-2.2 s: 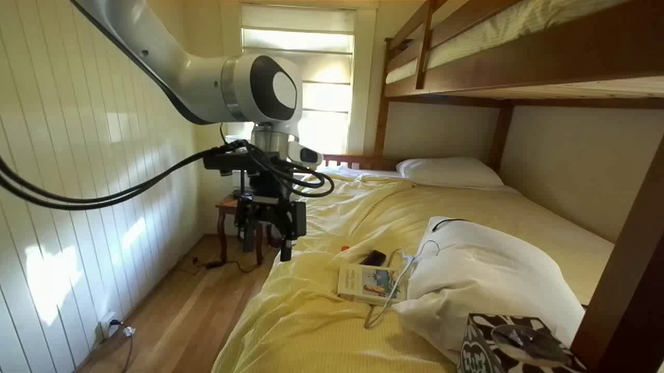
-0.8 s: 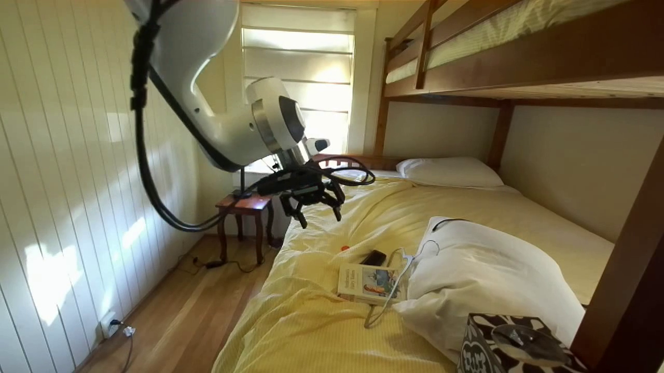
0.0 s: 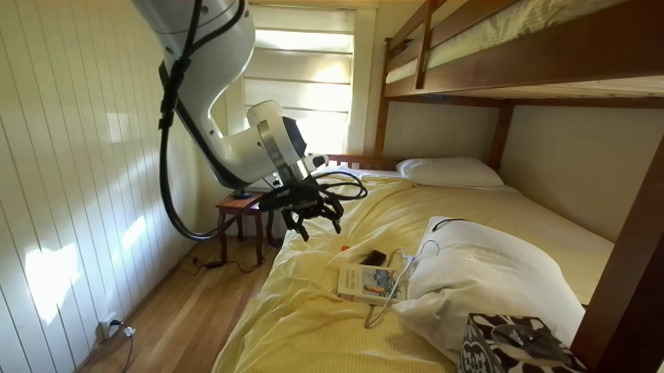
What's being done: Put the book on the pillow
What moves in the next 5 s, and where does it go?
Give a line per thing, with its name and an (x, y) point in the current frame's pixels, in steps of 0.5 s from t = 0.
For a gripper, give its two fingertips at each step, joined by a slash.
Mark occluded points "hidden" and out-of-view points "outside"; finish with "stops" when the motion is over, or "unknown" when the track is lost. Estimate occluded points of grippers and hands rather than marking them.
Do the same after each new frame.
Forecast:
gripper: (339, 230)/(310, 237) (334, 257)/(310, 264) (342, 260)/(320, 268) (345, 266)/(323, 273) (355, 278)/(333, 285) (370, 281)/(346, 288) (369, 275)/(346, 283) (366, 263)/(341, 273) (375, 268)/(348, 281) (368, 278)/(340, 289) (371, 282)/(343, 291)

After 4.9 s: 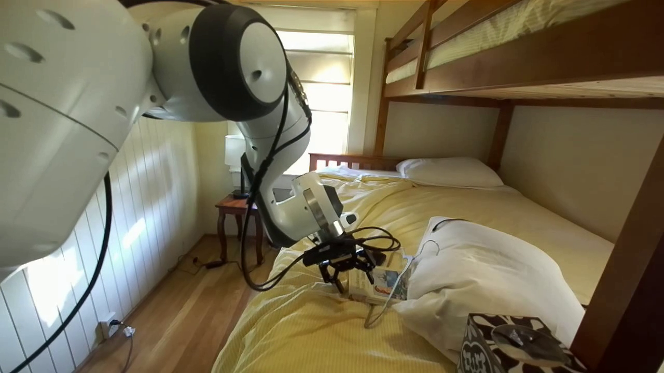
paperback book: (379, 285) (379, 285) (379, 286) (379, 286) (382, 282) (387, 278) (381, 275) (366, 271) (359, 268) stops
gripper: (372, 282)/(344, 290) (370, 286)/(344, 294) (373, 285)/(348, 293) (375, 287)/(350, 296) (379, 273)/(356, 283) (390, 265)/(373, 273) (380, 267)/(373, 270) (357, 227)/(350, 230) (352, 195)/(345, 198) (335, 242)/(317, 250) (331, 248)/(313, 255)

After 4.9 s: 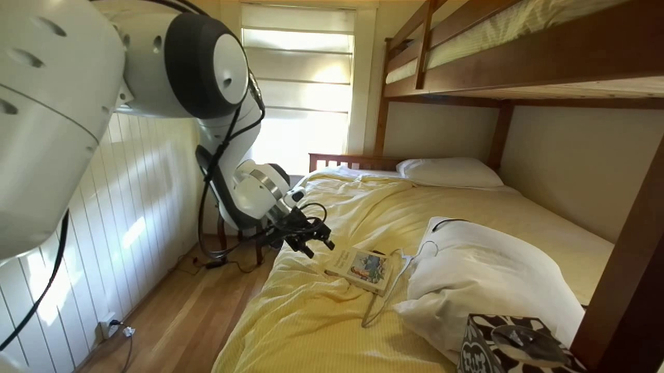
gripper: (332, 247)/(313, 255) (334, 259)/(320, 264) (335, 257)/(323, 261) (339, 253)/(326, 261) (349, 248)/(333, 261) (337, 255)/(320, 266) (342, 260)/(324, 270) (350, 265)/(332, 275) (361, 254)/(343, 264) (364, 252)/(345, 262) (358, 246)/(339, 257)

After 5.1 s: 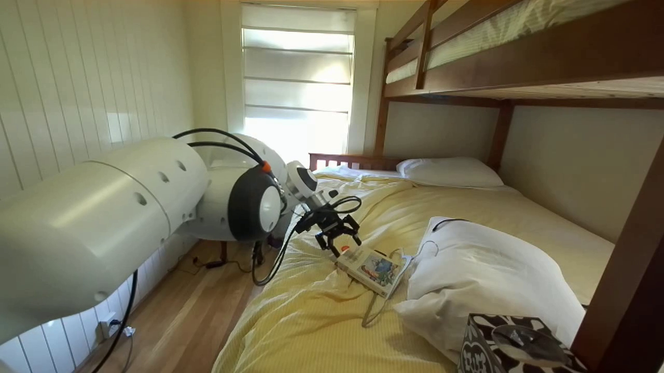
gripper: (360, 244)/(340, 255) (361, 246)/(341, 258) (351, 243)/(331, 256) (354, 245)/(333, 259) (356, 251)/(335, 265) (355, 254)/(333, 268) (363, 257)/(341, 271) (364, 253)/(342, 266) (358, 259)/(336, 272) stops

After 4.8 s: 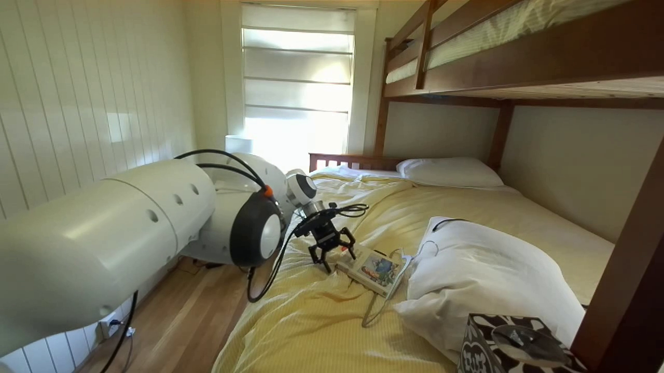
paperback book: (370, 269) (370, 269) (372, 270) (374, 270) (377, 270) (380, 269) (384, 267) (385, 267) (380, 270) stops
gripper: (354, 258)/(332, 271) (354, 257)/(332, 269) (355, 257)/(334, 268) (363, 258)/(341, 269) (368, 252)/(346, 263) (373, 249)/(351, 259) (385, 246)/(363, 255) (386, 253)/(365, 261) (374, 257)/(352, 265) stops

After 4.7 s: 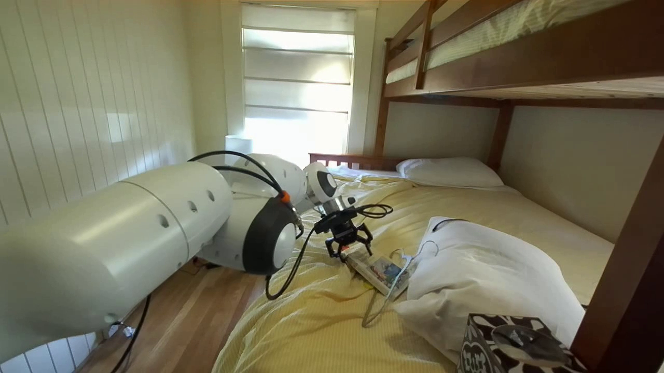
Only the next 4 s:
paperback book: (378, 271) (378, 272) (379, 272) (382, 269) (384, 254) (387, 213) (423, 192) (464, 208) (509, 247)
gripper: (371, 254)/(348, 265) (371, 254)/(348, 265) (372, 260)/(353, 267) (375, 257)/(367, 259) (375, 241)/(369, 243) (370, 193)/(365, 195) (395, 170)/(391, 174) (448, 180)/(444, 185) (479, 221)/(474, 228)

